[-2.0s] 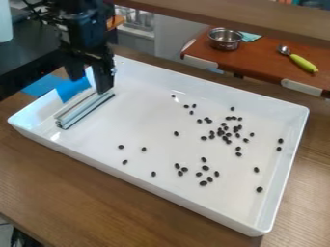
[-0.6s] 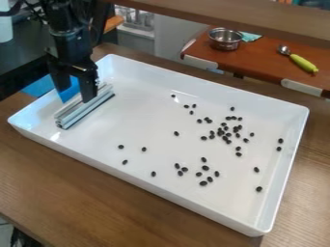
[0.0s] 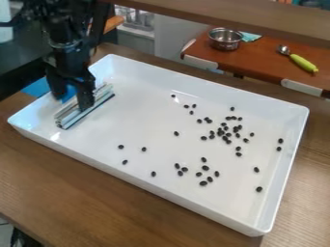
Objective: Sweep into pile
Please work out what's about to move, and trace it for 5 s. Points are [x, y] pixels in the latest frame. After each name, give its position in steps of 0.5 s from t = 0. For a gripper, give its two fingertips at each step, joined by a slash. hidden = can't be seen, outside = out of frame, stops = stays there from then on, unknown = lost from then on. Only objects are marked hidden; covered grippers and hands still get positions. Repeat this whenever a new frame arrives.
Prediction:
silver aluminum bar: [85, 106] [85, 106] [98, 116] [120, 127] [151, 141] [179, 156] [204, 169] [194, 137] [148, 87] [109, 82] [105, 92]
black beans: [214, 141] [214, 141] [214, 141] [214, 141] [216, 142] [220, 144] [226, 146] [229, 148] stops
black robot gripper: [61, 98]/[85, 110] [62, 113]/[78, 123] [75, 126]/[89, 136] [97, 138]/[111, 148] [128, 153]/[143, 163] [156, 169]/[172, 180] [180, 185]/[198, 196] [170, 152]/[188, 163] [125, 101]/[143, 110] [88, 94]/[103, 102] [84, 102]/[98, 111]

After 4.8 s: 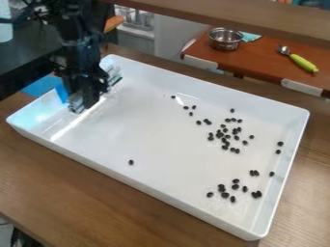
silver aluminum bar: [96, 89] [117, 96] [142, 101] [161, 109] [185, 119] [212, 129] [241, 139] [249, 143] [209, 84] [158, 103] [107, 122]
black beans: [230, 149] [230, 149] [230, 149] [230, 149] [232, 150] [241, 154] [253, 159] [256, 161] stops
black robot gripper: [75, 100]/[89, 108] [98, 106]/[112, 115] [123, 111]/[138, 119] [142, 119]/[156, 127] [165, 130]/[180, 139] [192, 141]/[208, 150] [221, 152]/[238, 161] [228, 157]/[245, 166] [188, 98]/[206, 106] [136, 116]/[152, 125] [84, 134]/[98, 143]

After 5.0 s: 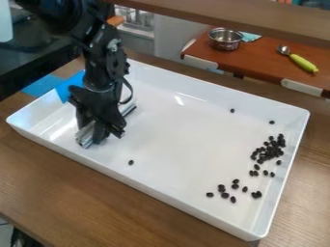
silver aluminum bar: [107, 122] [121, 134] [144, 145] [170, 156] [197, 167] [222, 175] [241, 172] [255, 163] [243, 142] [197, 108] [137, 93]
black beans: [256, 162] [256, 162] [256, 163] [257, 164] [257, 165] [260, 165] [265, 164] [269, 158] [269, 152] stops
white plastic tray: [164, 140] [164, 140] [164, 141] [163, 142] [163, 142] [163, 142] [164, 141] [165, 137] [166, 134] stops
black robot gripper: [84, 134]/[98, 143] [97, 147]/[112, 156] [122, 159]/[138, 168] [149, 171]/[167, 181] [178, 183]/[198, 192] [208, 193]/[231, 199] [230, 193]/[255, 196] [246, 184]/[271, 186] [234, 164]/[258, 165] [188, 130]/[212, 130] [123, 108]/[143, 113]

